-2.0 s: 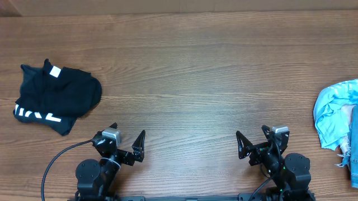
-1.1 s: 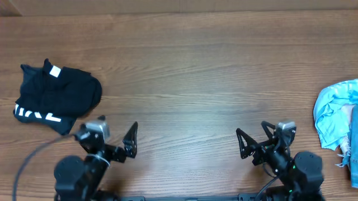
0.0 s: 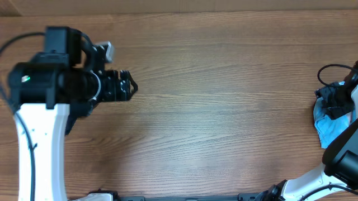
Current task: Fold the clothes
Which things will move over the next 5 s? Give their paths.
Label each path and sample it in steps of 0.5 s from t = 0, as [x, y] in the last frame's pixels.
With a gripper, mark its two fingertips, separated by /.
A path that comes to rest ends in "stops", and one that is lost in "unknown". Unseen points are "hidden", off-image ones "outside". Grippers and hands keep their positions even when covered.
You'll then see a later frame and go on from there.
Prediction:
light blue T-shirt: [339, 111] [339, 111] [339, 111] [339, 111] [312, 105] [267, 95] [242, 91] [245, 94] stops
robot's left gripper: [111, 89]/[136, 87] [93, 73]/[128, 74] [92, 71]/[127, 72] [94, 69]/[128, 70] [94, 72]/[129, 74] [102, 66]/[135, 68] [131, 72]/[158, 85] [165, 82]/[182, 89] [176, 91]/[193, 97] [212, 115]/[219, 130] [208, 117]/[216, 134]
robot's right gripper: [319, 99]/[328, 114] [319, 101]/[328, 116] [311, 88]/[321, 104] [328, 100]/[335, 118] [320, 92]/[320, 92] [198, 69]/[199, 69] [195, 44]/[204, 45] [233, 111]/[246, 115] [230, 118]/[235, 120] [252, 102]/[266, 115] [264, 100]/[277, 118]

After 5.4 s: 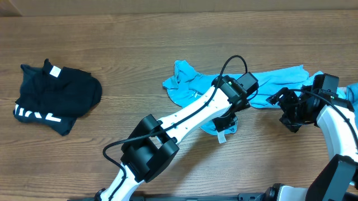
light blue T-shirt: [245, 94] [240, 93] [225, 90] [210, 86] [200, 86] [193, 90] [189, 92] [188, 93] stops
robot's left gripper: [212, 108]/[221, 125] [207, 120]/[207, 121] [161, 35]/[161, 35] [146, 31]/[146, 31] [136, 35]/[136, 35] [129, 33]/[129, 33] [128, 34]/[128, 34] [128, 35]/[128, 35] [122, 35]/[124, 35] [121, 34]/[124, 35] [112, 47]/[141, 61]
robot's right gripper: [267, 100]/[280, 119] [267, 100]/[280, 119] [259, 99]/[268, 110] [246, 95]/[256, 102] [246, 108]/[258, 117] [241, 92]/[255, 102] [232, 83]/[240, 89] [238, 87]/[240, 89] [243, 95]/[250, 101] [244, 102]/[244, 102] [277, 67]/[278, 67]

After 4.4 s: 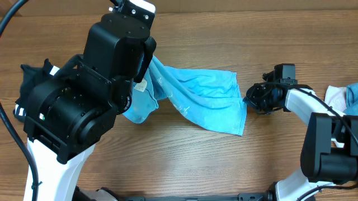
light blue T-shirt: [187, 94] [185, 94] [197, 92] [210, 89] [189, 80] [176, 81] [181, 86] [187, 83] [201, 66] [173, 62] [173, 62]
robot's left gripper: [122, 34]/[124, 35] [108, 41]/[138, 54] [147, 82]/[167, 90] [167, 99]/[167, 99] [86, 46]/[86, 46] [47, 31]/[48, 31] [34, 41]/[34, 41] [9, 55]/[10, 55] outside [60, 24]/[94, 27] [93, 51]/[119, 54]
robot's right gripper: [244, 101]/[244, 101] [276, 68]/[276, 68] [303, 49]/[303, 49] [303, 49]/[303, 49] [306, 52]/[306, 52] [335, 27]/[335, 27] [347, 30]/[347, 30] outside [296, 9]/[297, 10] [250, 60]/[266, 68] [216, 102]/[228, 107]

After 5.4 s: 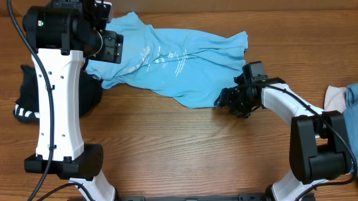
light blue T-shirt: [173, 62] [172, 61] [171, 60] [171, 59] [173, 58] [177, 60] [180, 60] [183, 78] [190, 101] [198, 95] [197, 95]
robot's left gripper: [93, 50]/[120, 53] [93, 50]/[120, 53] [92, 50]/[121, 53] [94, 51]/[122, 55] [114, 58]/[138, 60] [152, 83]/[168, 91] [158, 87]/[159, 88] [110, 51]/[110, 51] [68, 99]/[68, 99] [152, 21]/[152, 21] [121, 39]/[148, 46]
robot's right gripper: [215, 105]/[229, 113] [235, 112]/[235, 112] [226, 77]/[244, 84] [231, 86]/[233, 88] [258, 74]/[258, 74] [259, 74]/[259, 74] [259, 74]/[259, 74] [297, 59]/[298, 59] [339, 79]/[339, 79] [296, 23]/[296, 23] [269, 53]/[288, 60]

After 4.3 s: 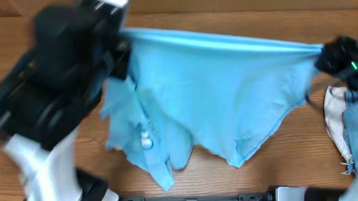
light blue T-shirt: [199, 95] [198, 95] [196, 95] [196, 95] [198, 94] [202, 94] [202, 94] [200, 96] [196, 101] [194, 102] [191, 103]
robot's left gripper: [116, 34]/[116, 34] [133, 28]/[159, 40] [130, 49]/[151, 54] [79, 44]/[118, 54] [78, 45]/[117, 55] [86, 40]/[124, 49] [99, 99]/[129, 102] [137, 149]/[152, 144] [103, 144]/[104, 144] stops
robot's right gripper: [324, 45]/[324, 45] [274, 26]/[294, 34] [256, 88]/[267, 93] [255, 71]/[267, 75] [265, 79]/[265, 79] [296, 49]/[298, 50] [300, 53]/[316, 67] [295, 60]/[311, 75] [264, 99]/[279, 112] [257, 120]/[266, 128] [259, 122]/[259, 122]

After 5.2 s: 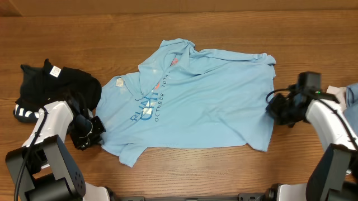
light blue T-shirt: [191, 103] [187, 100] [185, 99] [185, 99] [185, 97] [185, 97] [185, 97] [185, 98] [185, 104] [186, 119] [185, 123]
robot's left gripper: [103, 143]/[103, 143] [97, 139]/[97, 139] [96, 140]/[96, 140] [96, 140]/[96, 140] [96, 140]/[96, 140] [95, 140]/[97, 139] [123, 142]/[141, 140] [118, 160]/[133, 144] [121, 148]/[121, 148] [106, 164]/[120, 153] [132, 85]/[145, 84]
robot's right gripper: [266, 114]/[266, 114] [280, 93]/[284, 96] [251, 110]/[259, 115] [262, 100]/[262, 100] [261, 105]/[272, 112] [258, 119]/[258, 119] [262, 113]/[262, 113] [262, 114]/[262, 114] [274, 117]/[274, 117] [274, 130]/[283, 138] [246, 92]/[252, 95]

